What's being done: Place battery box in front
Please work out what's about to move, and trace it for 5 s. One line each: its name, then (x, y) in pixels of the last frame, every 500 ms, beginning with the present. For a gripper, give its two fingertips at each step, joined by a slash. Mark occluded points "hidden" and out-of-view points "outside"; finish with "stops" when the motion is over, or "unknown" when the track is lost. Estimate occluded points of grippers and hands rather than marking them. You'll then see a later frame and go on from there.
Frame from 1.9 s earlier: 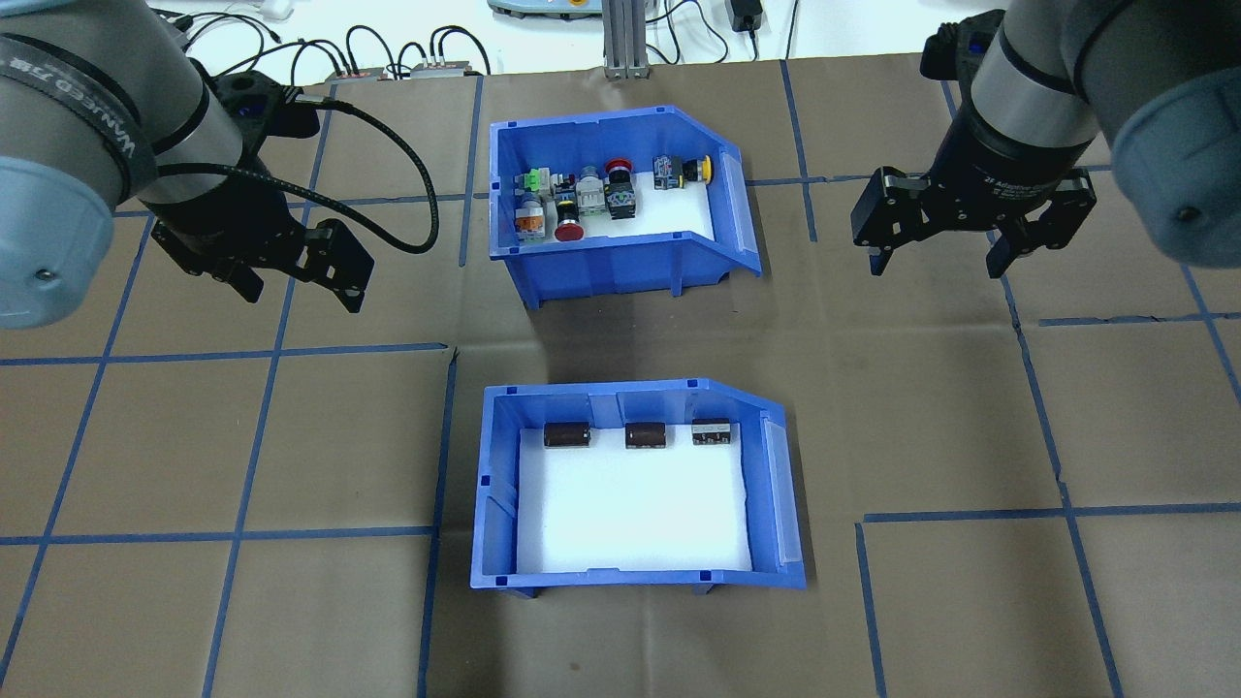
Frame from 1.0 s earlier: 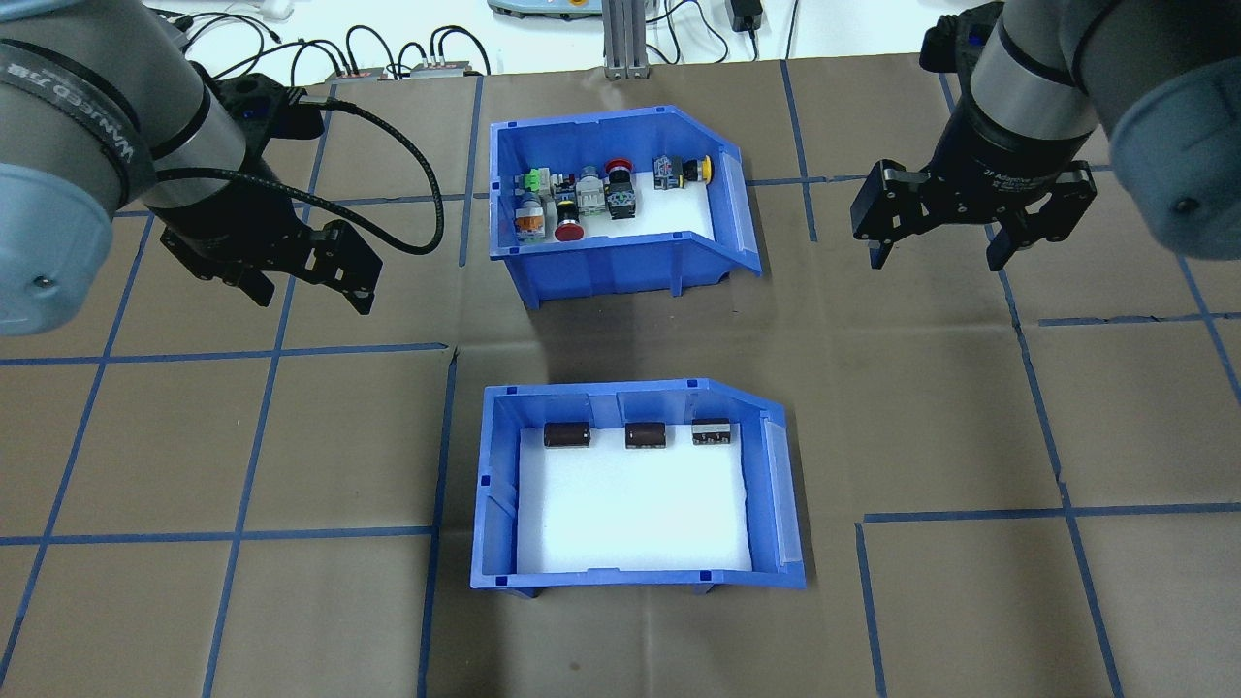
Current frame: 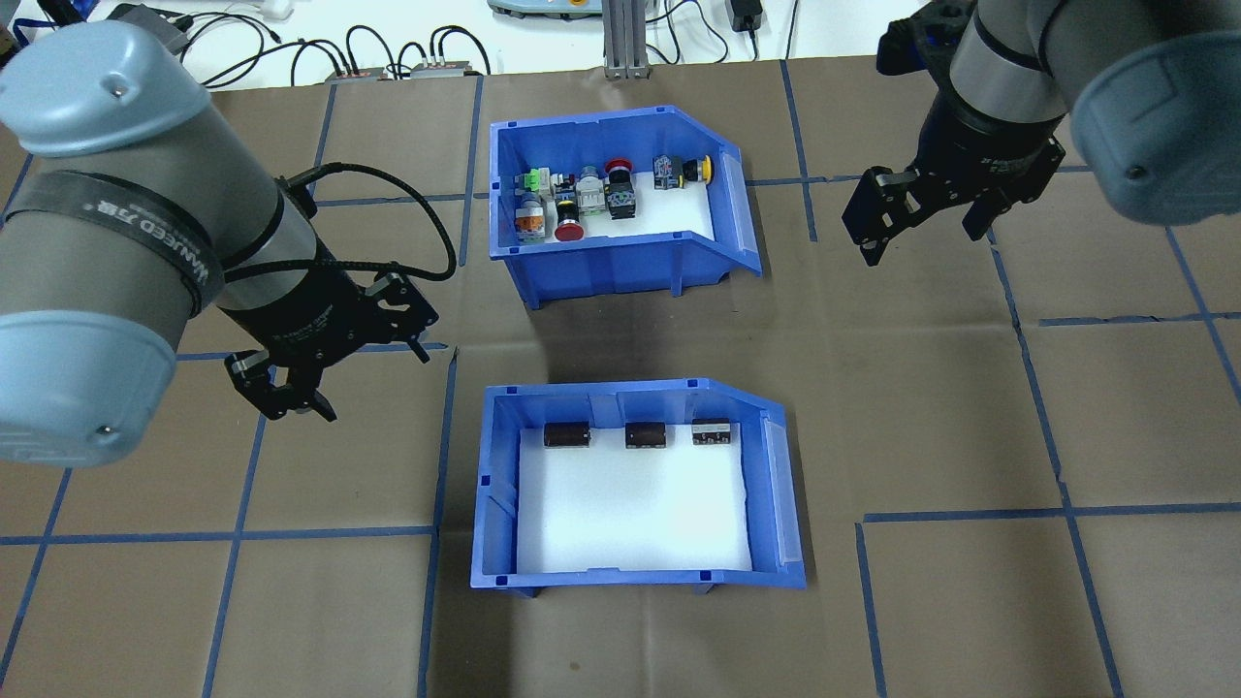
blue bin with batteries: (636, 485) (636, 485) (636, 485) (636, 485) (636, 485) (636, 485) (636, 485) (638, 479) (633, 463) (560, 394) (492, 311)
blue bin with push buttons: (620, 205) (620, 205) (620, 205) (620, 205) (620, 205) (620, 205) (620, 205) (619, 196) (630, 176) (733, 120) (871, 105)
robot's left gripper: (333, 408)/(418, 358) (414, 516)/(471, 433) (518, 594)/(541, 494) (585, 630)/(593, 529) (595, 632)/(602, 537) (596, 628)/(602, 555) (603, 606)/(605, 578) (625, 579)/(625, 579) (623, 556)/(623, 556) (551, 492)/(551, 492) (464, 388)/(464, 388)
robot's right gripper: (871, 257)/(966, 236) (849, 237)/(909, 183) (779, 233)/(800, 164) (669, 241)/(670, 173) (608, 254)/(605, 190) (590, 285)/(585, 225) (599, 279)/(597, 257) (598, 260)/(597, 256) (612, 223)/(612, 220) (715, 172)/(714, 168) (876, 157)/(875, 153)

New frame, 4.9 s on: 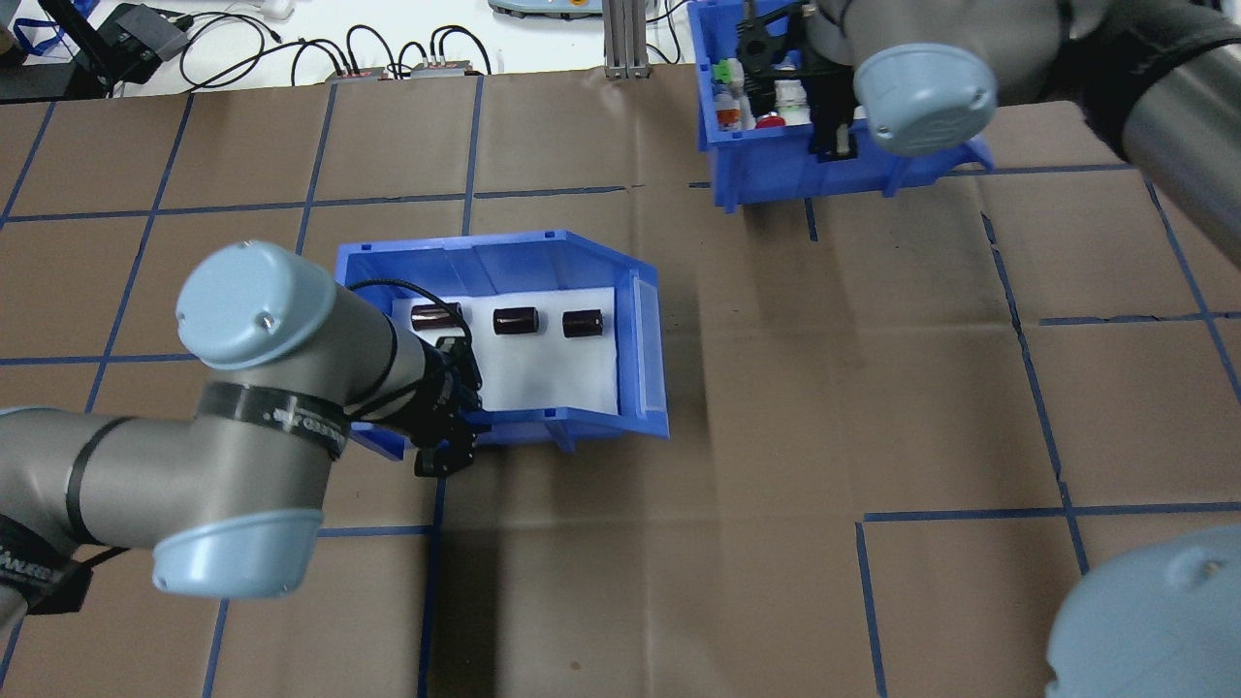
blue bin with batteries: (500, 339) (469, 233) (531, 186) (601, 173) (646, 182) (655, 186) (661, 187) (658, 190) stops
blue bin with push buttons: (840, 101) (960, 118) (1001, 179) (1011, 242) (1002, 285) (998, 313) (997, 352) (987, 364) (950, 380) (888, 390) (815, 399)
robot's left gripper: (478, 418)/(478, 418) (454, 300)/(454, 300) (519, 236)/(519, 236) (596, 233)/(596, 233) (635, 247)/(635, 247) (642, 247)/(642, 247) (648, 248)/(648, 248) (646, 267)/(649, 236) (643, 280)/(648, 219) (611, 280)/(627, 217) (501, 274)/(554, 216)
robot's right gripper: (837, 154)/(836, 151) (955, 179)/(954, 175) (1010, 241)/(1009, 237) (1038, 308)/(1036, 304) (1030, 347)/(1028, 343) (1025, 371)/(1024, 367) (1022, 423)/(1020, 419) (1011, 450)/(1010, 445) (969, 456)/(967, 450) (896, 467)/(895, 461) (812, 487)/(812, 480)

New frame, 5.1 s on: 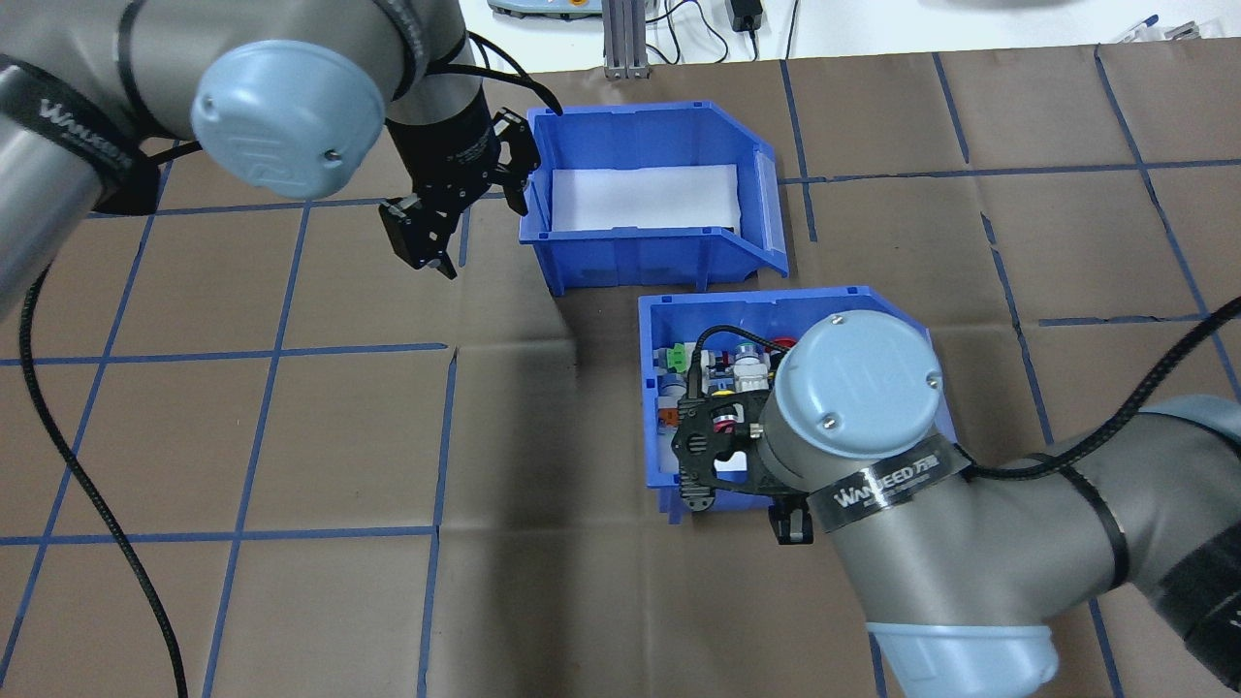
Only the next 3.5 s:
blue bin with push buttons: (793, 401) (739, 408) (713, 420) (702, 428) stops
robot's left gripper: (461, 273)/(524, 217) (355, 286)/(450, 243) (311, 266)/(417, 266) (286, 269)/(388, 285) (288, 287)/(386, 304) stops
robot's right gripper: (782, 486)/(781, 479) (712, 491)/(711, 485) (684, 548)/(679, 460) (683, 543)/(678, 455) (721, 469)/(727, 378) (790, 372)/(837, 296) (852, 310)/(940, 276) (870, 268)/(974, 269)

